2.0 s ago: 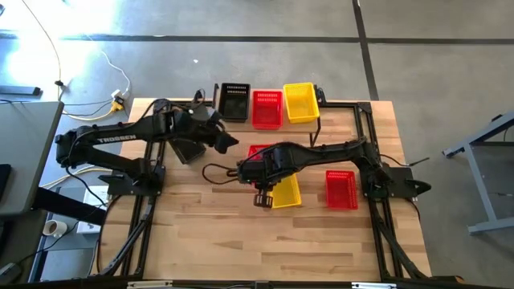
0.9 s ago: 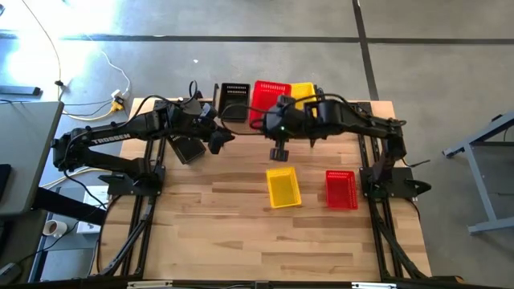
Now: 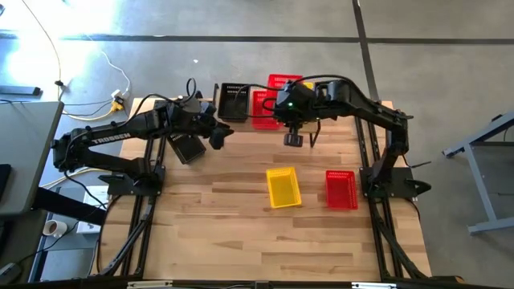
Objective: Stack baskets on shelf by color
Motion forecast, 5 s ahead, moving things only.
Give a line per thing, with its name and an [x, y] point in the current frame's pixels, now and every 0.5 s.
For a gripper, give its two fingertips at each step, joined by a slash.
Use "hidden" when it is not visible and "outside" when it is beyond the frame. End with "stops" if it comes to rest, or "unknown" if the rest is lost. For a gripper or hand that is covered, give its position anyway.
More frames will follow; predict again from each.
red plastic basket: [283, 97] [291, 89] [284, 83] [273, 95] [266, 101] [266, 101] [267, 101] stops
robot's left gripper: [230, 128]/[234, 132] [228, 120]/[232, 124] [228, 119]/[232, 123] [228, 119]/[232, 123] [227, 118]/[232, 122] [227, 118]/[231, 122] [227, 118]/[231, 122] [227, 118]/[231, 122] [227, 118]/[231, 122] [219, 130]/[223, 135] [202, 147]/[206, 153]
robot's right gripper: [281, 119]/[281, 119] [287, 111]/[287, 111] [280, 106]/[280, 106] [269, 115]/[269, 115] [265, 121]/[265, 121] [265, 122]/[265, 122] [267, 119]/[267, 119] [267, 118]/[267, 115] [266, 118]/[267, 113] [271, 125]/[273, 120] [271, 149]/[274, 144]

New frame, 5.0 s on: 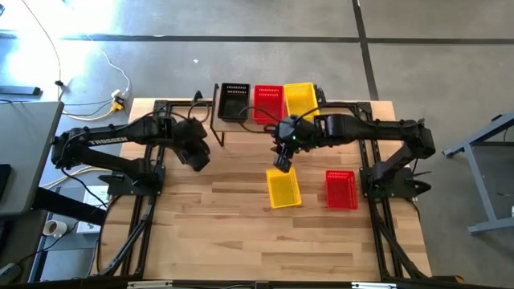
black plastic basket: [186, 145] [186, 145] [186, 145] [188, 144] [191, 147] [190, 140] [190, 111] [206, 88] [228, 92] [232, 96] [234, 97]
robot's left gripper: [202, 147]/[206, 153] [188, 156]/[193, 161] [188, 158]/[193, 163] [188, 162]/[192, 166] [191, 167]/[191, 167] [193, 159]/[193, 159] [193, 130]/[193, 130] [206, 113]/[206, 113] [223, 116]/[223, 116] stops
robot's right gripper: [271, 149]/[274, 144] [273, 163]/[275, 158] [273, 166]/[275, 161] [273, 166]/[275, 161] [273, 166]/[275, 161] [273, 163]/[276, 158] [273, 158]/[276, 153] [274, 148]/[277, 143] [279, 137]/[282, 133] stops

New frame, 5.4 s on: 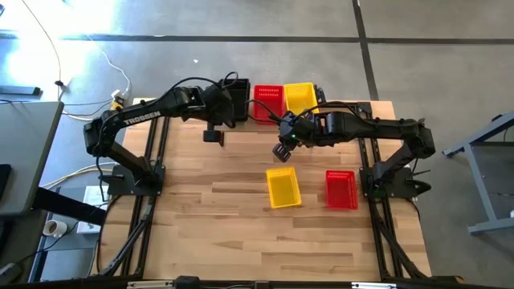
robot's left gripper: [223, 118]/[223, 118] [224, 116]/[224, 118] [223, 110]/[223, 116] [221, 101]/[222, 107] [217, 117]/[218, 123] [213, 143]/[213, 149] [212, 152]/[212, 158] stops
robot's right gripper: [279, 136]/[283, 132] [279, 136]/[283, 132] [279, 137]/[282, 133] [277, 147]/[280, 143] [290, 171]/[293, 166] [295, 192]/[297, 187] [285, 205]/[286, 199] [284, 210]/[284, 203] [288, 210]/[288, 203] [290, 206]/[290, 206] [292, 206]/[292, 206]

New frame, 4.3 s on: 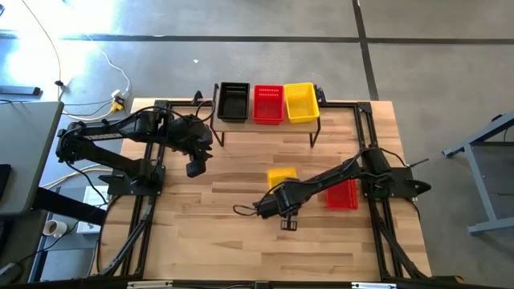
yellow plastic basket: [284, 187] [287, 181] [289, 175] [294, 146] [298, 117] [302, 93] [303, 95] [303, 97] [303, 99] stops
robot's left gripper: [211, 150]/[212, 156] [211, 150]/[212, 156] [211, 150]/[212, 156] [211, 145]/[212, 151] [211, 133]/[213, 139] [210, 120]/[213, 126] [207, 112]/[210, 118] stops
robot's right gripper: [290, 207]/[290, 205] [291, 206]/[291, 206] [293, 193]/[293, 193] [298, 151]/[298, 151] [305, 118]/[305, 118] [310, 112]/[310, 112] [310, 112]/[310, 112] [312, 114]/[312, 114] [312, 114]/[312, 114] [312, 115]/[312, 109] [315, 113]/[318, 107]

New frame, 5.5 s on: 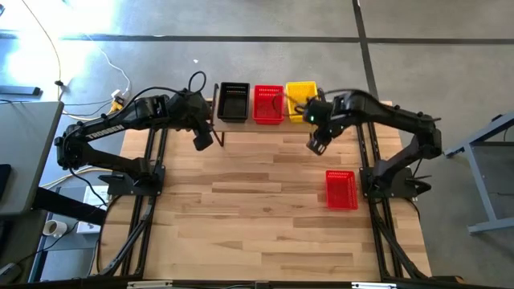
red plastic basket: [341, 189] [341, 189] [341, 189] [341, 189] [340, 189] [336, 187] [315, 181] [295, 174] [270, 172] [257, 171] [252, 169]
robot's left gripper: [211, 119]/[213, 124] [212, 121]/[214, 127] [212, 121]/[214, 127] [213, 122]/[214, 128] [213, 122]/[214, 128] [213, 122]/[214, 128] [215, 127]/[217, 134] [223, 146]/[224, 153] [231, 170]/[230, 178] [234, 185]/[232, 194] [241, 187]/[239, 195]
robot's right gripper: [318, 136]/[322, 131] [331, 166]/[336, 163] [340, 184]/[346, 182] [349, 193]/[355, 192] [353, 200]/[359, 200] [351, 203]/[352, 203] [334, 198]/[334, 198] [309, 187]/[309, 187] [285, 184]/[285, 184] [269, 182]/[269, 182] [261, 178]/[261, 178]

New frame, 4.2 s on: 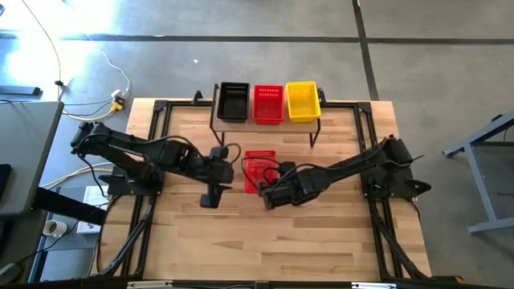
red plastic basket: [260, 172] [255, 170] [250, 168] [247, 166] [249, 166] [251, 169] [253, 161] [256, 130] [255, 82] [264, 86] [268, 94]
robot's left gripper: [233, 178]/[232, 186] [239, 186]/[237, 194] [242, 185]/[240, 193] [241, 187]/[241, 188] [241, 188]/[241, 188] [239, 189]/[239, 189] [240, 182]/[240, 182] [248, 154]/[248, 154] [252, 107]/[252, 107] [258, 106]/[258, 106] [262, 112]/[262, 112]
robot's right gripper: [275, 184]/[275, 184] [263, 181]/[263, 181] [260, 179]/[260, 179] [259, 181]/[259, 181] [259, 183]/[260, 183] [260, 180]/[265, 179] [272, 173]/[278, 172] [288, 152]/[294, 152] [300, 128]/[306, 127] [309, 112]/[315, 110] [310, 109]/[316, 107]

